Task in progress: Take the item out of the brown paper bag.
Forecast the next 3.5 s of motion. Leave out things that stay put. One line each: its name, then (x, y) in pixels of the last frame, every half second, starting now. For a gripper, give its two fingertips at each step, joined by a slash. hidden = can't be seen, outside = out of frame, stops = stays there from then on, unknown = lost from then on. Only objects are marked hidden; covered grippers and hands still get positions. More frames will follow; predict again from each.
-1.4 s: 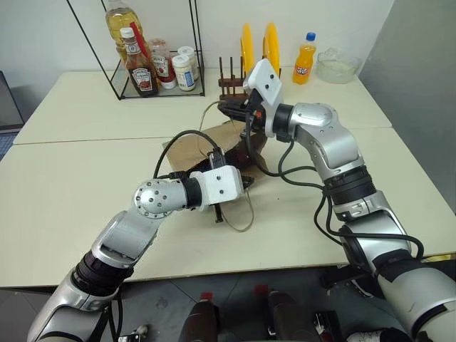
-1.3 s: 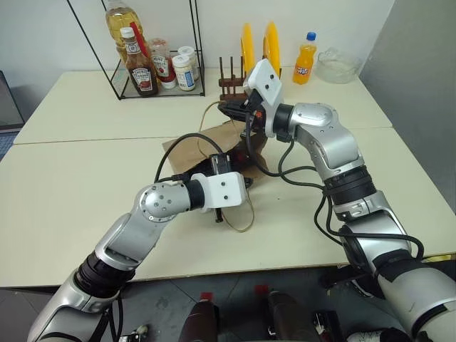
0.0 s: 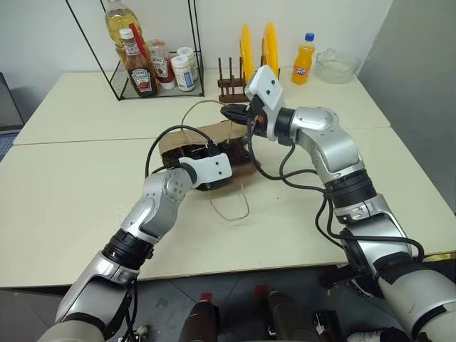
brown paper bag: (207, 154) (207, 154) (215, 163) (216, 163) (213, 163) (214, 162) (214, 163) (212, 158)
Coca-Cola bottle: (212, 160) (213, 161) (230, 170) (197, 170) (150, 168) (109, 161) (116, 170) (123, 176)
left gripper: (212, 152)/(223, 177) (213, 152)/(222, 170) (225, 158)/(236, 178) (190, 157)/(206, 181) (143, 154)/(164, 181) (97, 145)/(124, 167) (99, 139)/(128, 160) (103, 120)/(134, 143)
right gripper: (221, 108)/(221, 111) (221, 106)/(221, 110) (224, 106)/(224, 110) (227, 109)/(227, 113) (230, 113)/(230, 116) (232, 114)/(231, 118) (232, 115)/(231, 118) (231, 98)/(231, 102)

